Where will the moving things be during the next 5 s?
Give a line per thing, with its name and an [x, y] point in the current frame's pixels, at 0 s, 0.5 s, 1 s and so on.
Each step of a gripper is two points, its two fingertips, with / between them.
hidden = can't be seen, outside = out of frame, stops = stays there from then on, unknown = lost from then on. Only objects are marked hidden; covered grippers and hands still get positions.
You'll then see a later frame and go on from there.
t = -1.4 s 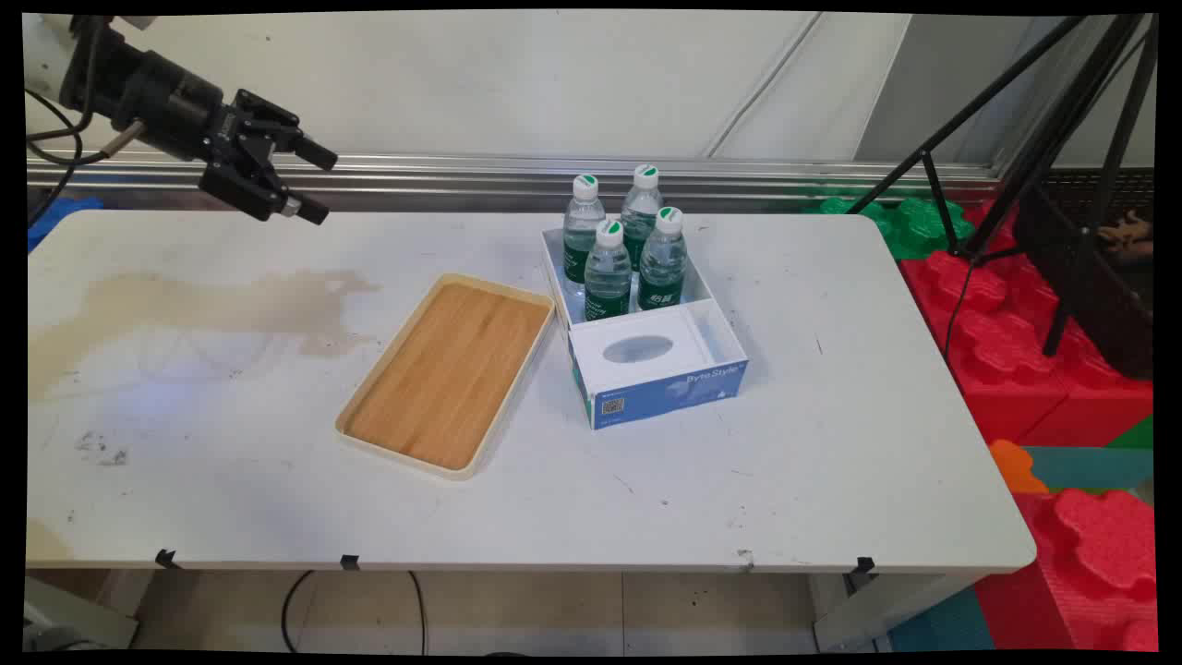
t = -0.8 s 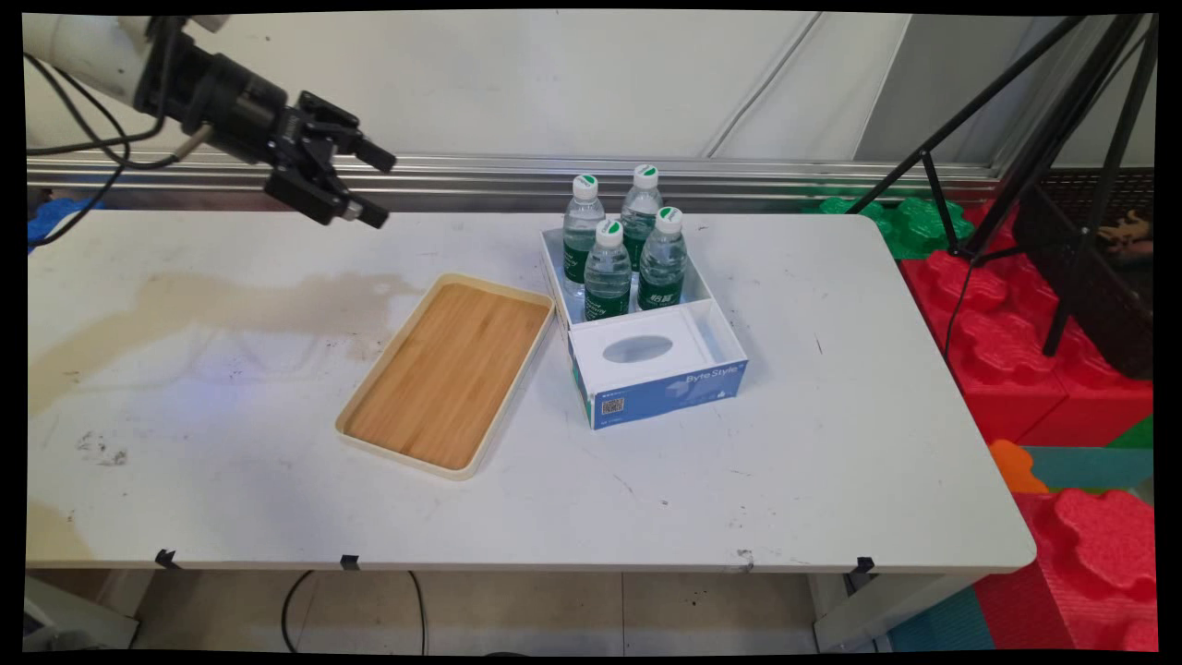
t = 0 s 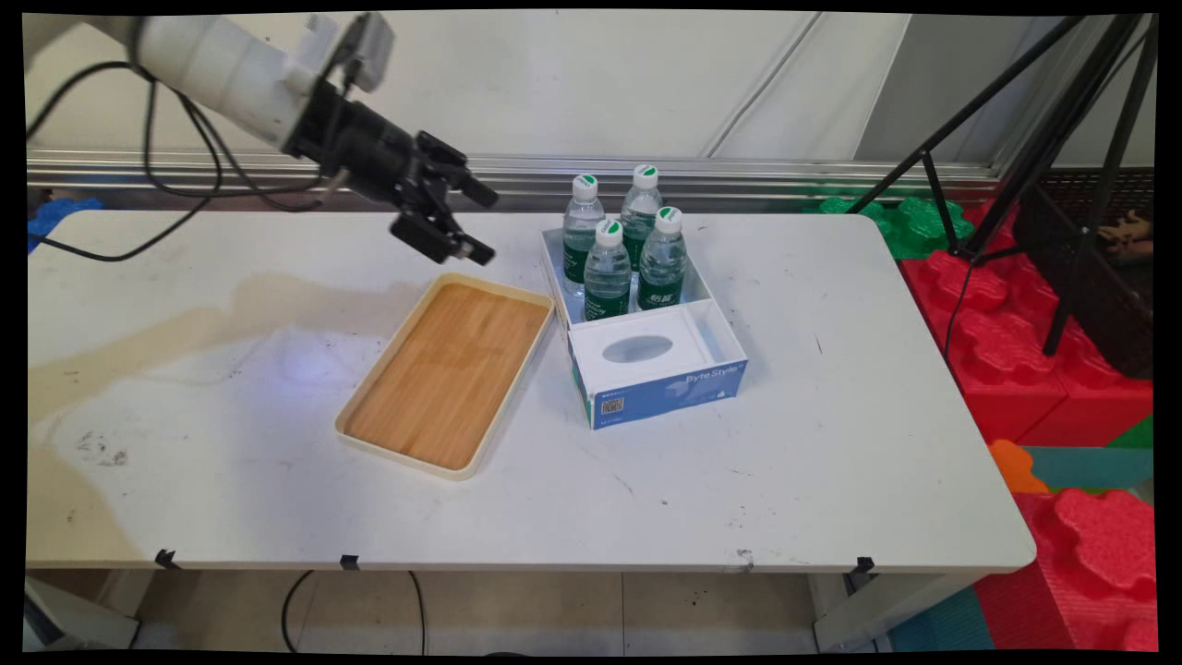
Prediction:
water bottle with green label: [608, 281] [608, 281] [608, 281] [608, 281] [609, 278] [611, 275] [608, 254] [591, 217] [537, 192] [473, 211] [473, 246]
robot gripper: [491, 257]/[495, 199] [545, 272]/[545, 217] [586, 286]/[581, 233] [608, 296]/[601, 243] [620, 295]/[614, 248] [627, 289]/[623, 250] [626, 264]/[623, 230] [613, 230]/[606, 191] [560, 203]/[552, 168] [492, 221]/[486, 185] [491, 257]/[486, 222]

